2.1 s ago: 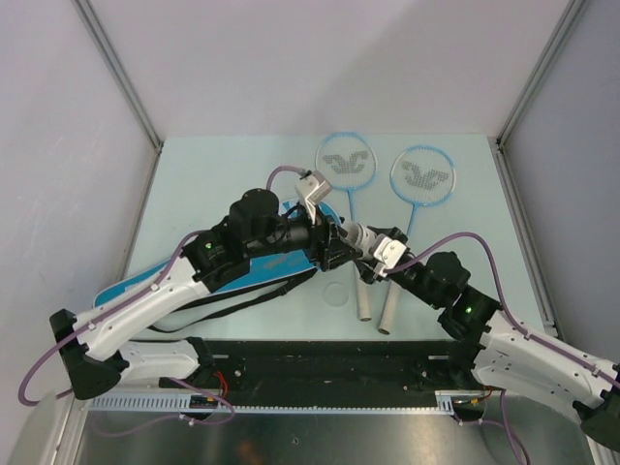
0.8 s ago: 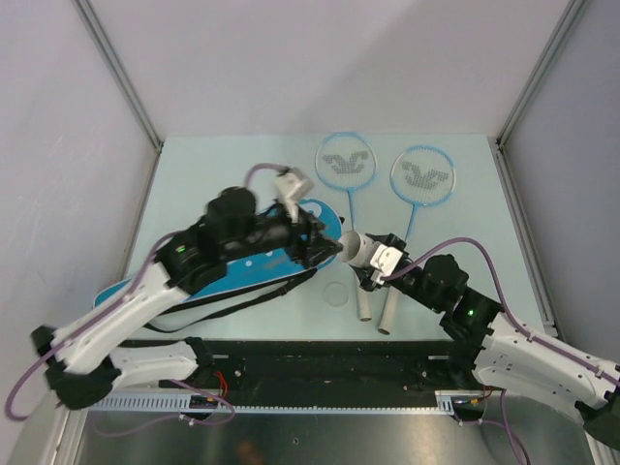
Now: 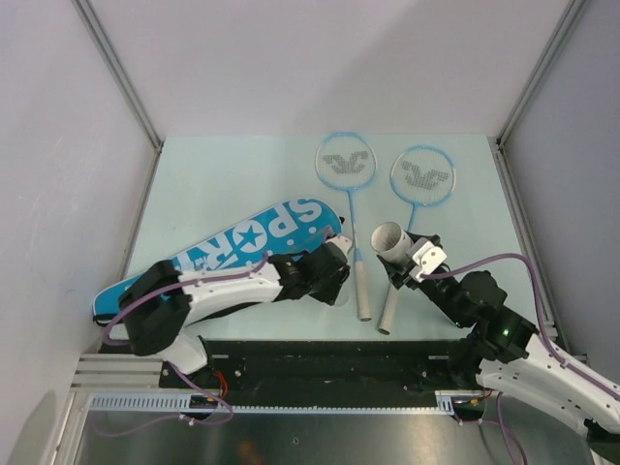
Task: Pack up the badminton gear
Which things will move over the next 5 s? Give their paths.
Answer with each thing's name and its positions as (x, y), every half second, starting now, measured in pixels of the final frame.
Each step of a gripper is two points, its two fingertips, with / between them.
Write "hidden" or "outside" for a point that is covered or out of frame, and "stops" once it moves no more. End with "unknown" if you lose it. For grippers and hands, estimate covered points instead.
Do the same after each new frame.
white shuttlecock tube: (418, 271) (418, 271) (416, 272) (414, 273) (406, 277) (390, 287) (386, 290) (386, 290) (386, 286) (386, 282) (386, 277)
clear round tube lid: (335, 294) (335, 294) (332, 294) (329, 294) (329, 289) (332, 277) (334, 275) (336, 275) (336, 267) (336, 260) (337, 251)
robot's left gripper: (324, 288)/(337, 294) (329, 290)/(335, 293) (321, 282)/(334, 287) (322, 288)/(326, 290) (307, 251)/(307, 251) (326, 263)/(326, 263) (328, 264)/(328, 264) (331, 262)/(331, 262) (334, 253)/(334, 253) (338, 244)/(338, 244) (340, 237)/(340, 237)
robot's right gripper: (378, 253)/(400, 232) (380, 254)/(402, 233) (379, 255)/(400, 233) (378, 255)/(400, 234) (363, 264)/(379, 240) (342, 286)/(349, 258) (338, 290)/(344, 261) (339, 289)/(345, 260) (337, 280)/(345, 251) (333, 272)/(344, 244) (332, 265)/(346, 237)

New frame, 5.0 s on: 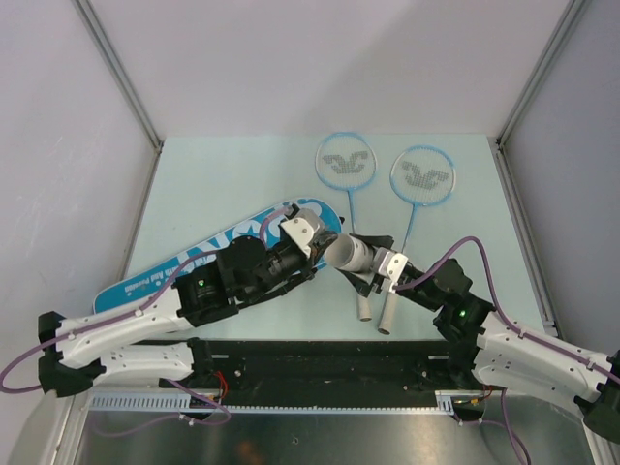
white shuttlecock tube: (386, 277) (386, 276) (387, 274) (394, 275) (398, 278) (400, 278) (402, 277) (407, 272) (420, 255) (467, 249) (484, 254)
clear round tube lid: (337, 251) (337, 248) (341, 245) (354, 248) (361, 255) (362, 254) (363, 252) (372, 237) (399, 196) hidden hidden
robot's left gripper: (340, 237)/(340, 237) (341, 232)/(354, 246) (346, 231)/(354, 241) (361, 230)/(366, 235) (373, 239)/(376, 244) (379, 239)/(384, 247) (359, 235)/(369, 259) (335, 249)/(343, 269) (314, 233)/(328, 251) (297, 232)/(316, 250) (297, 244)/(316, 264)
robot's right gripper: (332, 264)/(346, 237) (332, 263)/(346, 236) (330, 260)/(345, 233) (333, 258)/(349, 230) (333, 262)/(348, 234) (338, 259)/(355, 231) (347, 267)/(364, 240) (350, 262)/(368, 236) (376, 220)/(402, 206) (469, 204)/(494, 204) (473, 216)/(496, 214)

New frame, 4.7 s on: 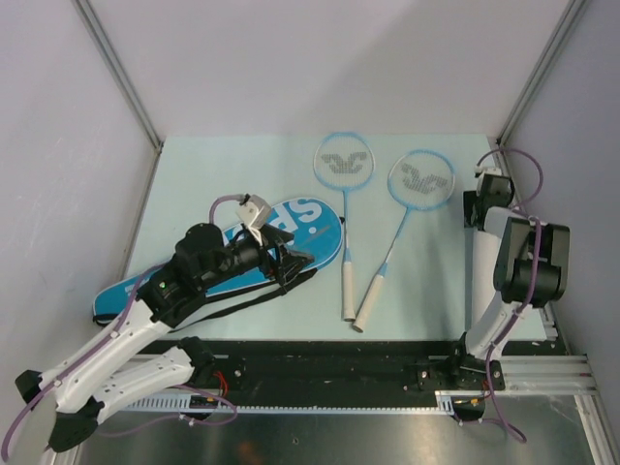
robot's left gripper: (295, 237)/(314, 256) (298, 244)/(317, 264) (300, 245)/(319, 264) (297, 243)/(317, 260) (273, 233)/(298, 243) (219, 221)/(248, 222) (230, 222)/(258, 225) (255, 243)/(269, 247) (275, 292)/(294, 300) (287, 275)/(306, 282) (291, 261)/(291, 261)
robot's right gripper: (474, 221)/(498, 220) (469, 213)/(491, 210) (462, 213)/(492, 209) (471, 190)/(504, 188) (366, 181)/(398, 185) (264, 267)/(284, 273) (281, 280)/(303, 287) (293, 268)/(308, 276) (310, 260)/(312, 261) (310, 257)/(310, 257) (302, 245)/(313, 250)

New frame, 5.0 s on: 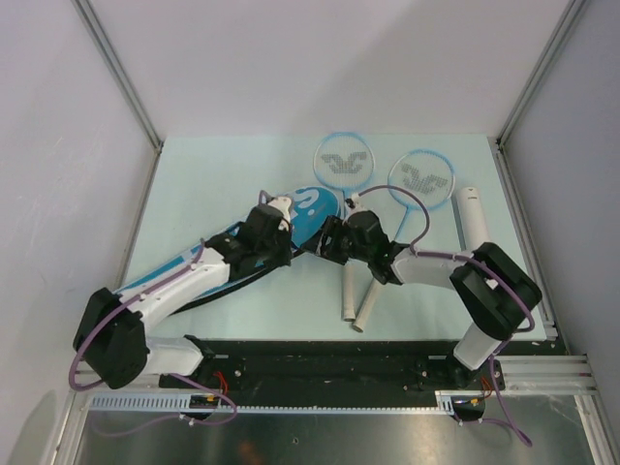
blue racket bag: (231, 251) (240, 254) (241, 252) (241, 251) (240, 249) (240, 247) (255, 247) (267, 247) stops
robot's left gripper: (291, 255)/(291, 255) (297, 229)/(297, 229) (296, 220)/(296, 220) (297, 218)/(297, 218) (297, 216)/(297, 216) (292, 214)/(295, 214) (268, 199)/(286, 201) (291, 233)/(298, 236) (284, 233)/(299, 240) (289, 228)/(300, 233) (278, 227)/(299, 233)
robot's right gripper: (301, 246)/(315, 252) (292, 269)/(308, 271) (287, 261)/(303, 262) (282, 253)/(289, 254) (283, 250)/(291, 251) (284, 246)/(284, 246) (305, 226)/(305, 226) stops

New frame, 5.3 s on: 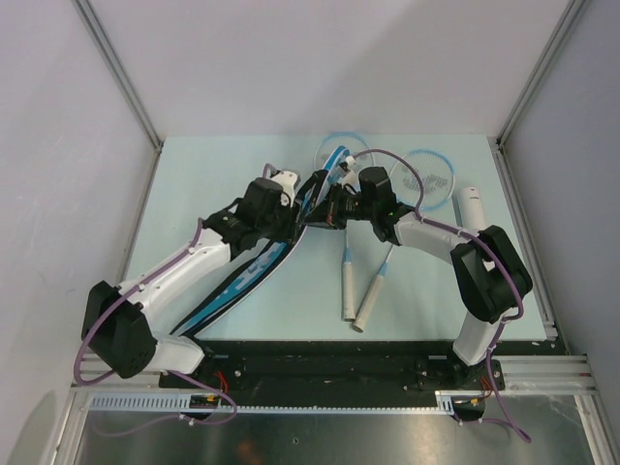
blue racket bag: (265, 247) (262, 252) (262, 250) (262, 248) (262, 247) (265, 244) (267, 240) (258, 237) (246, 233) (253, 227) (272, 230)
robot's left gripper: (284, 227)/(297, 231) (293, 236)/(293, 236) (285, 233)/(285, 233) (282, 229)/(282, 229) (284, 225)/(284, 225) (281, 221)/(281, 221) (273, 228)/(290, 230) (263, 227)/(263, 227) (258, 209)/(258, 209) (254, 199)/(254, 199) (257, 213)/(272, 210)
robot's right gripper: (301, 221)/(301, 221) (292, 225)/(298, 228) (286, 227)/(295, 229) (286, 229)/(302, 234) (288, 230)/(300, 234) (293, 226)/(293, 226) (291, 217)/(291, 217) (289, 211)/(289, 211) (266, 208)/(280, 208) (274, 221)/(274, 221) (280, 223)/(280, 223)

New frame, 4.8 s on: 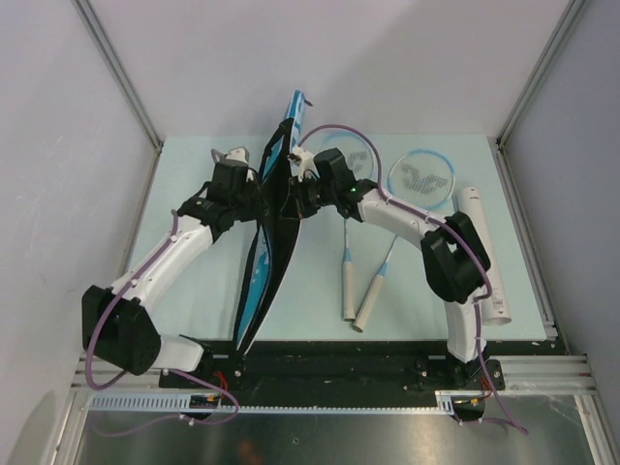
blue racket bag: (271, 225) (272, 235) (271, 235) (269, 236) (270, 239) (256, 240) (249, 238) (247, 238) stops
blue badminton racket: (401, 230) (401, 230) (401, 230) (401, 230) (401, 230) (401, 230) (401, 230) (401, 230) (401, 230) (401, 230) (390, 216)
robot's left gripper: (261, 208)/(266, 207) (254, 212)/(271, 208) (239, 208)/(239, 208) (232, 209)/(232, 209) (239, 209)/(239, 209) (242, 210)/(242, 210) (237, 209)/(237, 209) (237, 209)/(237, 209) (234, 210)/(234, 210) (225, 207)/(225, 207) (223, 209)/(223, 209)
robot's right gripper: (280, 216)/(280, 216) (277, 225)/(277, 225) (280, 206)/(288, 202) (285, 213)/(301, 207) (284, 222)/(304, 216) (287, 197)/(309, 193) (339, 226)/(364, 225) (365, 255)/(391, 263) (370, 263)/(389, 274) (374, 261)/(391, 271) (378, 246)/(397, 254)

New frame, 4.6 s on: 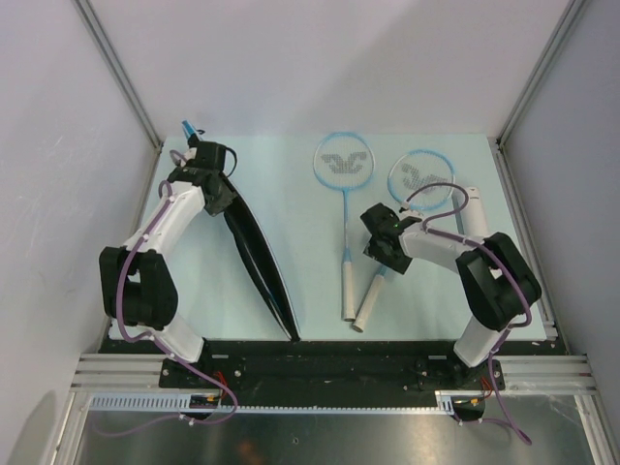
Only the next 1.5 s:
blue badminton racket: (346, 217) (336, 217) (325, 218) (317, 218)
blue badminton racket: (401, 230) (386, 210) (371, 191) (358, 174)
robot's right gripper: (375, 256)/(396, 267) (379, 242)/(394, 248) (383, 236)/(383, 236) (365, 205)/(365, 205)

